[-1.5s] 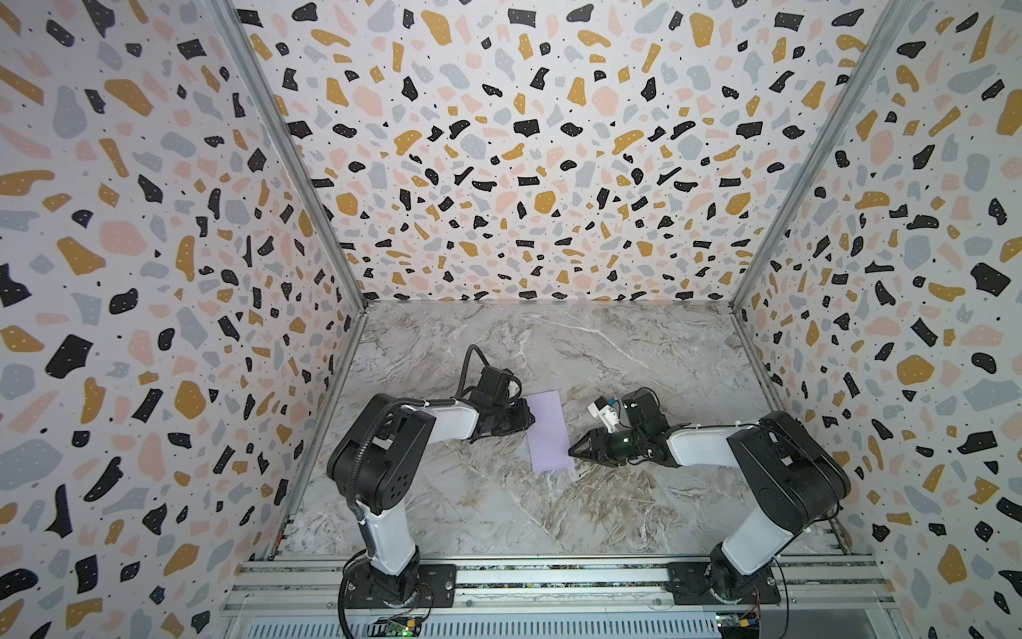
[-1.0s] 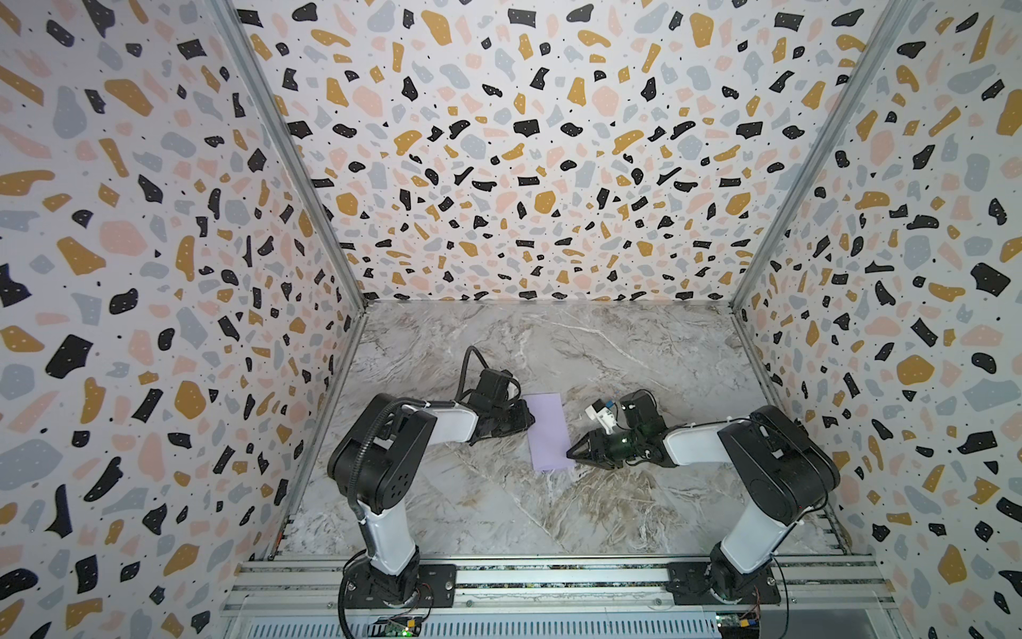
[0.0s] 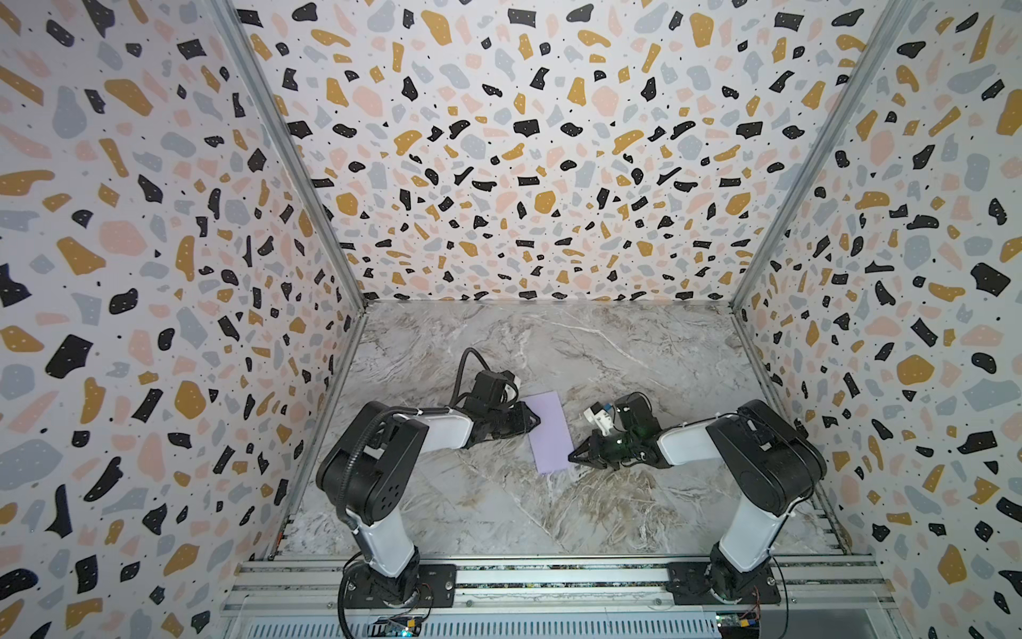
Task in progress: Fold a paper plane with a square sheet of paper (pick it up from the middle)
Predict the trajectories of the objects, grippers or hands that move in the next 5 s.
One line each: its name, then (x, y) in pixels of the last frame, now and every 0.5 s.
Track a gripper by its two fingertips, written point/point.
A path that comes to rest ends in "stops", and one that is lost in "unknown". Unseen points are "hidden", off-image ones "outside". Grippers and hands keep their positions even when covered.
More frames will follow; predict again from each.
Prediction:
robot's right gripper: (570, 457)/(570, 457) (572, 453)/(572, 453) (566, 445)/(566, 445) (553, 436)/(553, 436) stops

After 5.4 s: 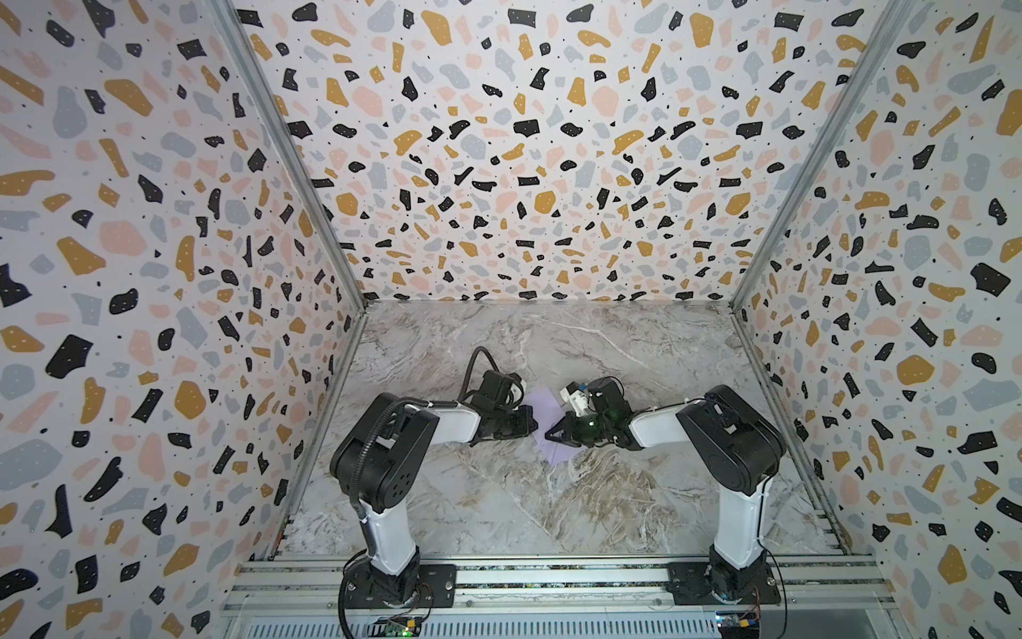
robot's right gripper: (547, 435)/(547, 435) (542, 433)/(548, 435) (547, 435)/(548, 435) (548, 435)/(548, 435) (549, 434)/(549, 434) (550, 459)/(551, 459) (556, 457)/(556, 457) (551, 436)/(551, 436) (569, 431)/(570, 431) (561, 427)/(561, 427) (561, 423)/(561, 423)

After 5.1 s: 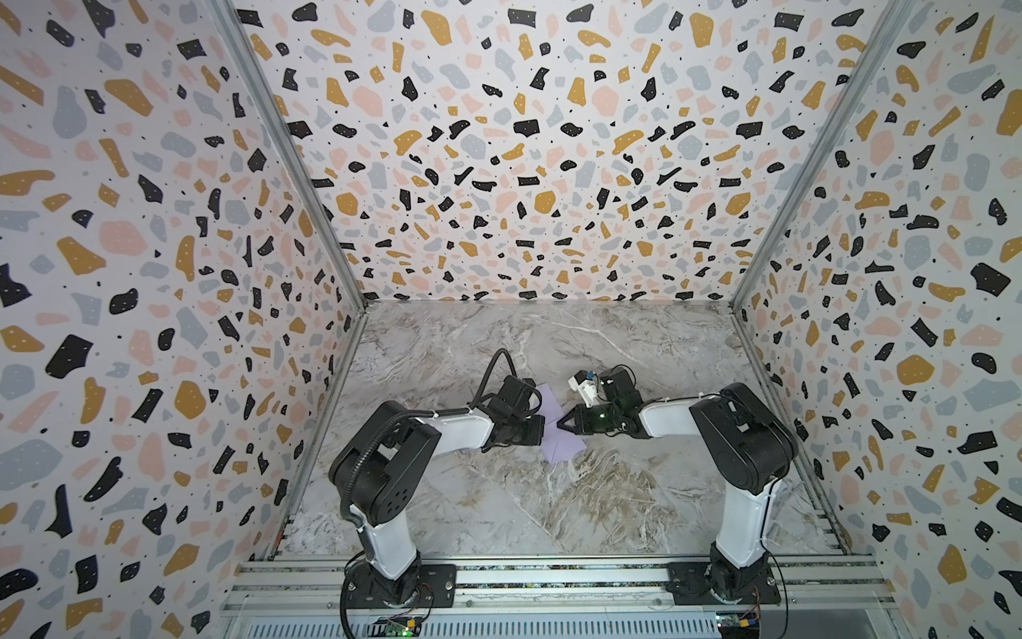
robot's left gripper: (538, 431)/(538, 431) (538, 431)/(538, 431) (538, 431)/(538, 431) (546, 431)/(547, 431) (559, 436)/(559, 436) (559, 441)/(559, 441) (554, 446)/(554, 446) (552, 456)/(552, 456) (545, 464)/(545, 464) (552, 453)/(552, 453) (553, 457)/(553, 457)
robot's right gripper: (559, 423)/(559, 423) (575, 409)/(575, 410) (556, 424)/(556, 424) (556, 424)/(557, 424) (557, 424)/(557, 424) (557, 424)/(557, 424) (558, 424)/(558, 424) (559, 424)/(559, 424) (559, 424)/(559, 424) (563, 437)/(563, 437) (561, 441)/(561, 441)

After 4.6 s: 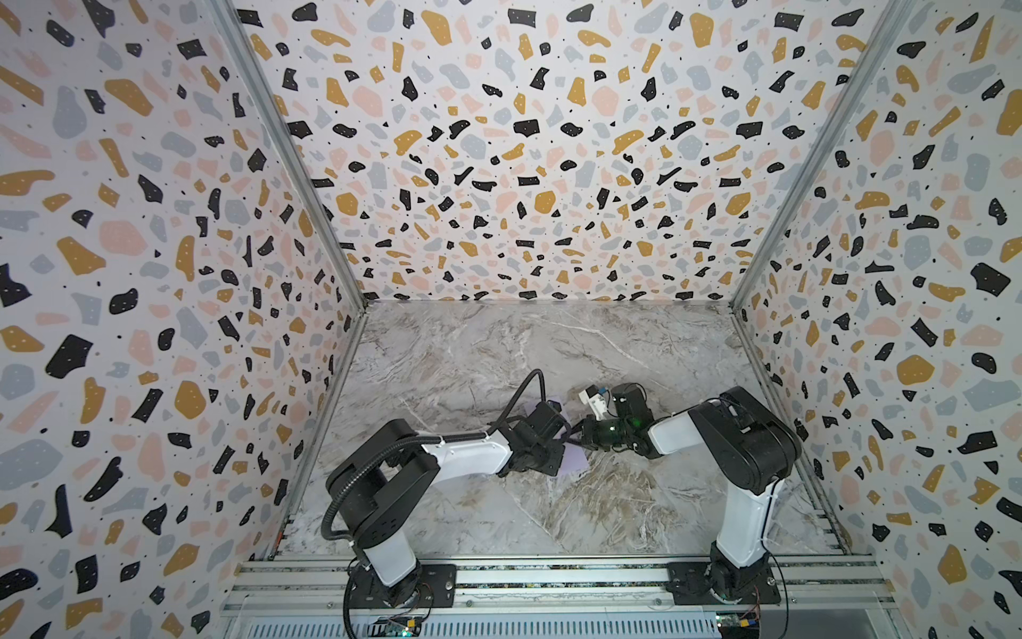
lilac folded paper sheet: (557, 438) (557, 438) (557, 439) (558, 436) (560, 434) (560, 423) (562, 402) (564, 385) (565, 382) (564, 381) (522, 363)
robot's left gripper: (553, 456)/(553, 456) (553, 457)/(553, 457) (553, 457)/(553, 457) (547, 435)/(552, 436) (541, 434)/(546, 435) (534, 434)/(540, 434) (525, 415)/(550, 410) (551, 414)/(565, 407) (560, 411)/(565, 408) (562, 409)/(562, 409) (532, 401)/(532, 401)
robot's right gripper: (563, 437)/(563, 437) (562, 441)/(562, 441) (580, 424)/(580, 424) (574, 439)/(581, 444) (561, 441)/(566, 445) (558, 437)/(558, 437) (569, 398)/(569, 398) (569, 392)/(569, 392) (569, 392)/(569, 392) (572, 391)/(572, 391) (604, 378)/(618, 385)

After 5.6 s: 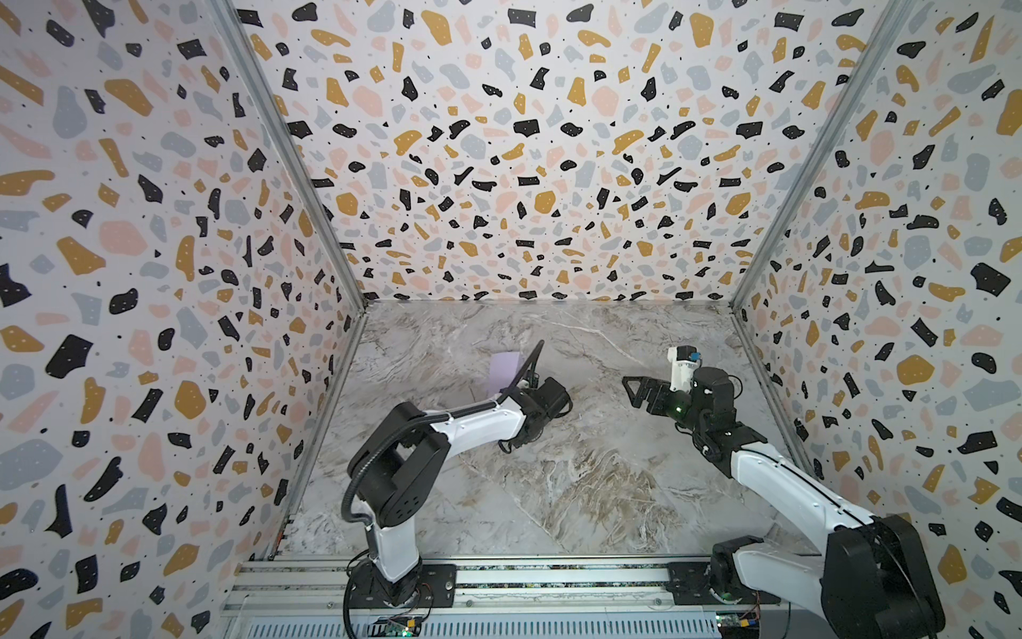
lilac folded paper sheet: (508, 385) (520, 422) (518, 419) (517, 418) (542, 428) (550, 426) (551, 425) (551, 428) (551, 428) (548, 424) (544, 421)
robot's left gripper: (501, 417)/(502, 418) (512, 412)/(543, 422) (447, 416)/(485, 409) (438, 421)/(475, 410) (469, 427)/(501, 418) (504, 441)/(527, 433) (518, 447)/(534, 440) (527, 436)/(536, 432) (533, 429)/(537, 427) stops
robot's right gripper: (624, 379)/(651, 384) (610, 391)/(635, 398) (522, 416)/(540, 413) (501, 431)/(517, 429) (538, 449)/(553, 443) (549, 425)/(558, 426) (554, 427)/(563, 430) (557, 429)/(565, 431) (558, 429)/(566, 431) (552, 420)/(566, 413) (526, 454)/(539, 435)

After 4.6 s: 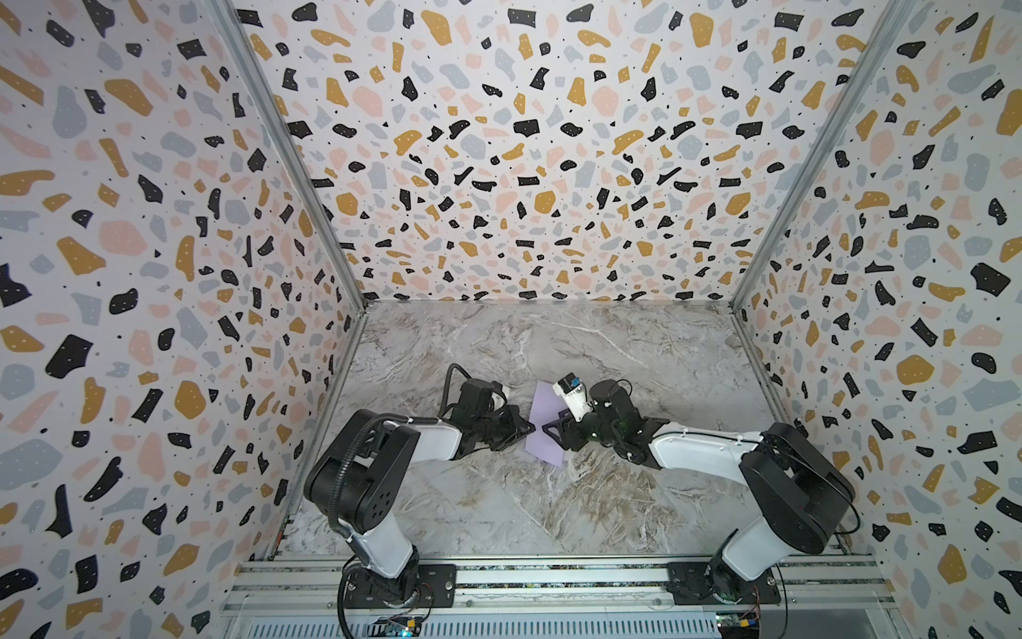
robot's left gripper: (533, 426)/(533, 426) (532, 424)/(532, 424) (532, 422)/(532, 422) (523, 427)/(529, 421) (514, 401)/(524, 395) (533, 417)/(538, 415) (532, 422)/(535, 421) (532, 422)/(535, 421) (533, 422)/(536, 421) (534, 421)/(537, 421) (538, 413)/(544, 412)
robot's right gripper: (543, 428)/(558, 417) (524, 455)/(538, 436) (533, 452)/(542, 440) (538, 446)/(539, 444) (541, 467)/(542, 466) (545, 467)/(546, 465) (540, 466)/(544, 459) (547, 454)/(547, 453) (549, 443)/(550, 442) stops

